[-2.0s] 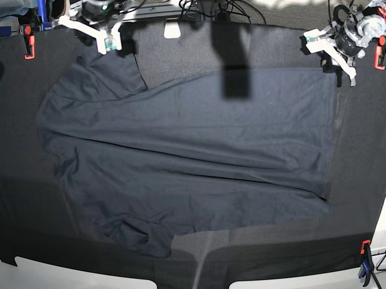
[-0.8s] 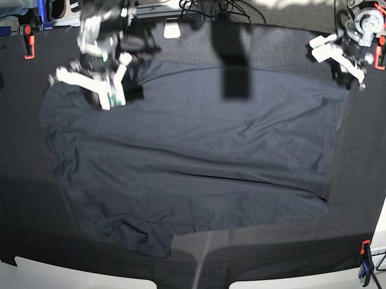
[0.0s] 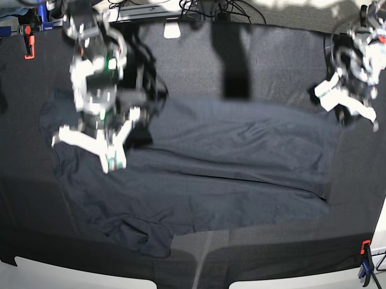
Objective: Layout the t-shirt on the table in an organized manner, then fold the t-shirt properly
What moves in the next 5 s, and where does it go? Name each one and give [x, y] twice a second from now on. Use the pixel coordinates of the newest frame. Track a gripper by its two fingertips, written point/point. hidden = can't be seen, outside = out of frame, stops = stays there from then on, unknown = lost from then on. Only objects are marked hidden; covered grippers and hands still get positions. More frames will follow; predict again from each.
dark blue-gray t-shirt: [178, 168] [177, 173] [177, 176] [176, 178] [176, 180] [176, 181] [176, 181] [176, 181] [176, 181] [177, 181] [179, 181]
robot's left gripper: [345, 124]/[345, 123] [326, 153]/[326, 153] [326, 161]/[326, 160] [330, 162]/[329, 162] [332, 162]/[332, 161] [324, 171]/[324, 171] [320, 174]/[319, 173] [326, 178]/[313, 170] [349, 201]/[338, 192] [328, 172]/[318, 160] [318, 132]/[310, 119]
robot's right gripper: [108, 159]/[107, 159] [107, 192]/[107, 193] [118, 209]/[118, 209] [112, 208]/[111, 209] [84, 205]/[84, 205] [90, 206]/[90, 206] [106, 213]/[106, 213] [117, 220]/[98, 223] [112, 217]/[93, 220] [113, 188]/[94, 195] [108, 148]/[88, 159]

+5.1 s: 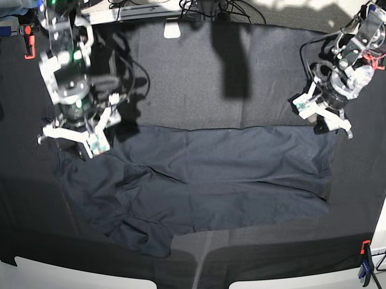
dark blue-gray t-shirt: [180, 181] [180, 181] [180, 180] [180, 180] [180, 180] [180, 181] [182, 173] [184, 165] [188, 146] [189, 125] [189, 123]
robot's left gripper: [318, 131]/[311, 118] [312, 127]/[305, 114] [310, 122]/[309, 121] [311, 122]/[310, 121] [311, 122]/[310, 121] [310, 122]/[310, 121] [316, 130]/[316, 129] [321, 113]/[320, 112] [329, 86]/[329, 86] [333, 56]/[333, 56] [333, 50]/[333, 50]
robot's right gripper: [109, 146]/[88, 158] [111, 133]/[90, 145] [111, 101]/[96, 118] [71, 98]/[58, 114] [78, 118]/[64, 131] [81, 116]/[70, 130] [80, 124]/[80, 124] [69, 102]/[68, 102] [53, 81]/[52, 82] [46, 51]/[46, 51] [43, 46]/[43, 47]

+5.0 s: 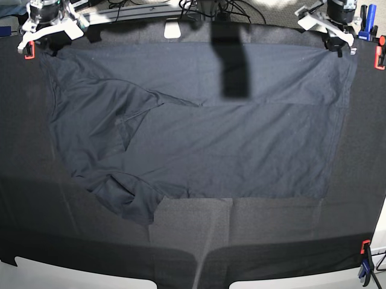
dark blue-gray t-shirt: [189, 123] [189, 123] [189, 123] [189, 123] [189, 120] [188, 112] [187, 108] stops
robot's left gripper: [333, 50]/[333, 50] [336, 54]/[333, 46] [336, 54]/[333, 47] [336, 54]/[333, 46] [335, 51]/[334, 49] [339, 50]/[339, 49] [341, 46]/[341, 46] [354, 51]/[350, 42] [361, 63]/[354, 55] [343, 154]/[331, 147] [328, 221]/[316, 217]
robot's right gripper: [43, 46]/[43, 47] [63, 36]/[56, 47] [81, 42]/[74, 53] [84, 44]/[77, 55] [80, 42]/[79, 43] [74, 27]/[74, 27] [72, 24]/[72, 24] [84, 29]/[81, 34] [107, 11]/[100, 23] [89, 109]/[75, 116] [52, 137]/[37, 141]

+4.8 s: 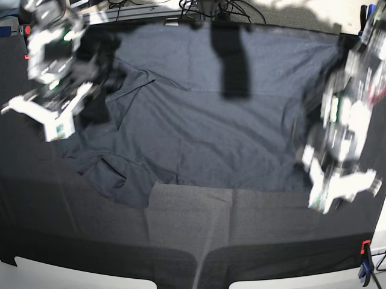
robot's left gripper: [329, 210]/[317, 205] [323, 201]/[312, 201] [329, 198]/[321, 202] [316, 184]/[308, 187] [302, 186]/[294, 188] [300, 187]/[300, 187] stops
robot's right gripper: [59, 135]/[45, 139] [60, 132]/[45, 134] [64, 122]/[49, 124] [64, 121]/[50, 123] [64, 121]/[50, 123] [75, 140]/[61, 142] [76, 176]/[65, 176] [87, 198]/[77, 194] [112, 185]/[103, 183] [108, 190]/[107, 190] [110, 200]/[110, 200]

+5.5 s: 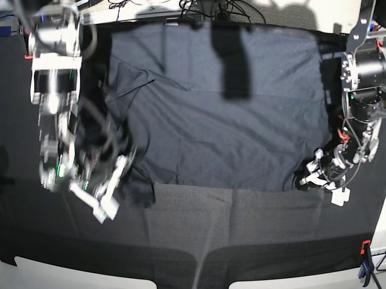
dark blue-gray t-shirt: [188, 108] [190, 99] [192, 90] [191, 84] [191, 81] [191, 79] stops
robot's left gripper: [293, 185]/[293, 185] [290, 178]/[289, 178] [298, 147]/[298, 146] [300, 121]/[300, 120] [304, 99]/[303, 99] [325, 111]/[324, 111] [319, 98]/[319, 97] [322, 93]/[322, 93] [326, 88]/[318, 81] [359, 94]/[349, 88] [347, 147]/[336, 140]
robot's right gripper: [122, 176]/[122, 177] [117, 148]/[117, 148] [86, 113]/[85, 113] [68, 96]/[68, 96] [66, 83]/[66, 83] [60, 83]/[60, 83] [66, 73]/[65, 74] [62, 69]/[62, 70] [71, 45]/[56, 55] [52, 61]/[35, 70] [72, 86]/[52, 95]

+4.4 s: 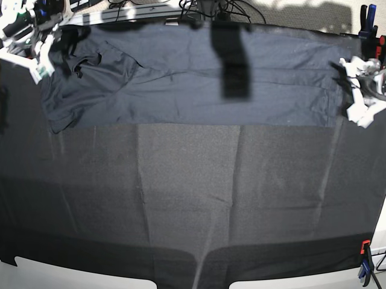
robot's left gripper: [352, 85]/[343, 79] [367, 151]/[355, 145] [309, 117]/[299, 108] [303, 89]/[295, 81] [289, 63]/[282, 54] [320, 65]/[313, 56] [351, 103]/[338, 94] [352, 110]/[338, 105] [342, 106]/[329, 103] [327, 102]/[315, 99] [327, 93]/[317, 90]
robot's right gripper: [46, 46]/[30, 57] [71, 86]/[52, 95] [72, 85]/[52, 95] [71, 85]/[52, 94] [71, 84]/[52, 93] [71, 84]/[52, 93] [71, 84]/[52, 93] [109, 73]/[91, 85] [126, 65]/[107, 74] stops

